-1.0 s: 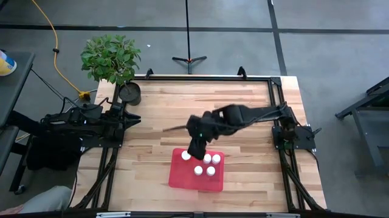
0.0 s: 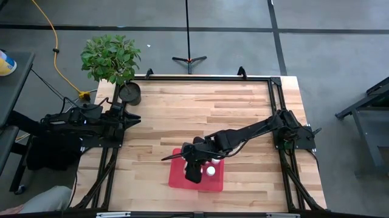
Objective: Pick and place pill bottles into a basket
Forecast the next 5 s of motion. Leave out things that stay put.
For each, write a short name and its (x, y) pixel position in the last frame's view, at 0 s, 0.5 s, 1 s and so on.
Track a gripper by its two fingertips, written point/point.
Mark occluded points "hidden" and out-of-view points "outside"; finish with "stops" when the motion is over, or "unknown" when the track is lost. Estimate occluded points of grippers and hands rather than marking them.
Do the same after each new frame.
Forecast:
white pill bottle: (187, 168) (187, 171) (186, 175) (185, 177) (185, 172) (184, 169) (184, 171) stops
robot's right gripper: (186, 169)/(187, 162) (182, 174)/(183, 168) (187, 177)/(187, 172) (182, 181)/(181, 175) (182, 171)/(180, 165) (183, 170)/(181, 164) (181, 172)/(179, 166) (183, 176)/(180, 169) (183, 178)/(180, 168) (177, 169)/(173, 158) (182, 155)/(178, 144)

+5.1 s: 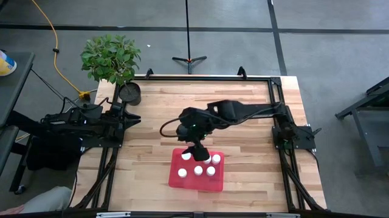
robot's left gripper: (141, 117)/(141, 121) (141, 117)/(141, 121) (141, 117)/(141, 121) (141, 117)/(141, 121) (141, 117)/(141, 121) (141, 117)/(141, 121) (141, 117)/(141, 121) (141, 117)/(141, 121) (141, 117)/(141, 121) (141, 117)/(141, 121) (140, 108)/(141, 113)
robot's right gripper: (183, 154)/(179, 142) (196, 139)/(192, 126) (216, 124)/(213, 109) (231, 121)/(229, 108) (250, 111)/(250, 102) (247, 114)/(249, 105) (252, 109)/(255, 99) (253, 123)/(253, 111) (248, 126)/(247, 115) (245, 128)/(244, 118) (244, 129)/(244, 118)

